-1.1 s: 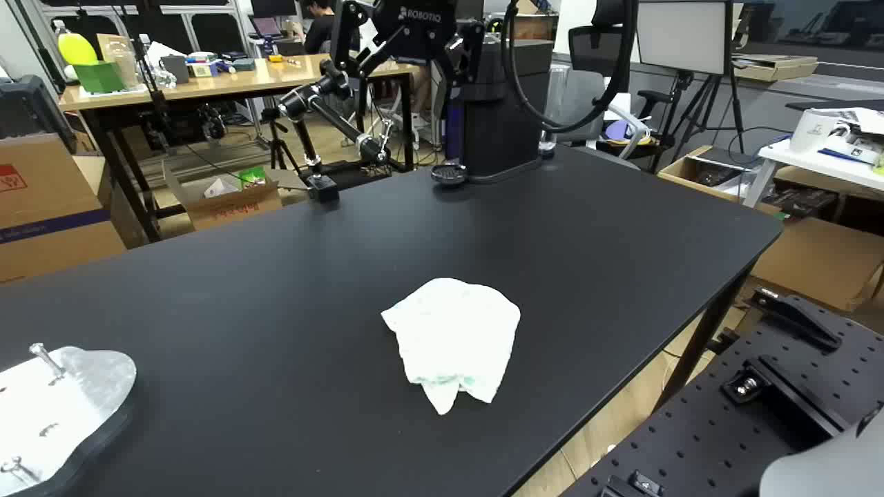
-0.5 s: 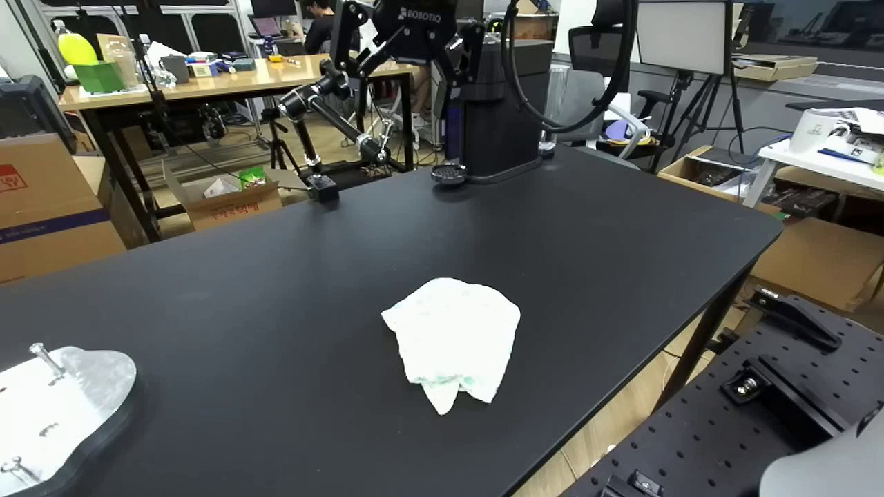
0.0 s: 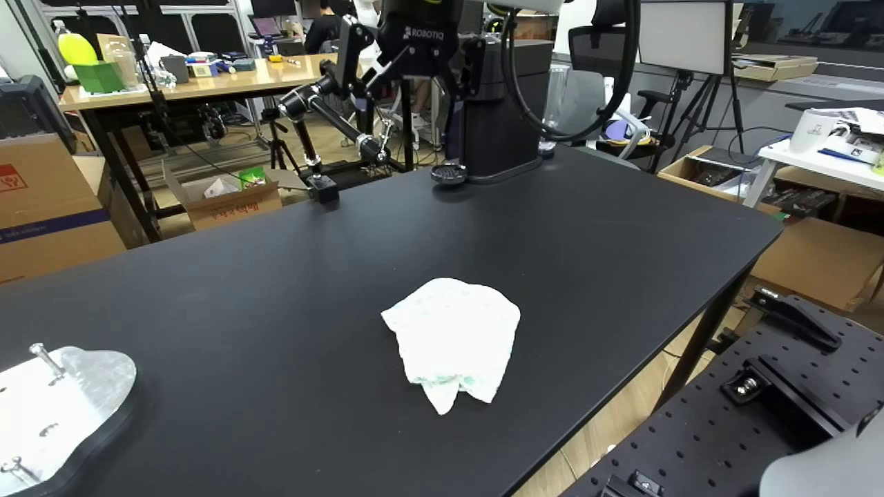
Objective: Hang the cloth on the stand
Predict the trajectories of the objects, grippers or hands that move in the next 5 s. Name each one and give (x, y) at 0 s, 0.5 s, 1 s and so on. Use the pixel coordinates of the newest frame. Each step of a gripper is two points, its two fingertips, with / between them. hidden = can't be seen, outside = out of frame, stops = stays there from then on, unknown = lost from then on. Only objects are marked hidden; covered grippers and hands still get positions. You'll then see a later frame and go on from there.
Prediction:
white cloth with green pattern: (453, 340) (453, 340) (453, 340) (453, 340) (453, 340) (453, 340) (449, 337) (437, 324) (400, 265) (360, 203) (334, 151)
black two-finger gripper: (344, 101)/(463, 112) (410, 222)/(468, 200) (430, 281)/(472, 246) (439, 296)/(471, 256) (455, 304)/(476, 265) (457, 323)/(484, 284) (439, 349)/(466, 318) (434, 329)/(445, 318) (399, 259)/(408, 250) (362, 187)/(369, 178) (337, 128)/(344, 120)

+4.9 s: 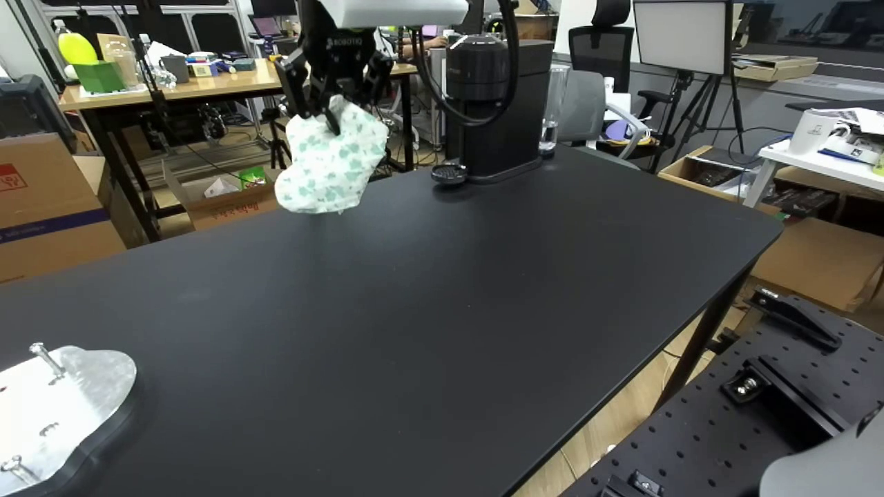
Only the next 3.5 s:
white cloth with green pattern: (331, 157) (341, 136) (355, 141) stops
black two-finger gripper: (334, 134)/(341, 126) (345, 113)/(352, 106) (360, 123)/(367, 116) (357, 123)/(380, 114) (354, 123)/(392, 112) (350, 121)/(403, 109) (336, 88)/(402, 84) (330, 77)/(394, 75)

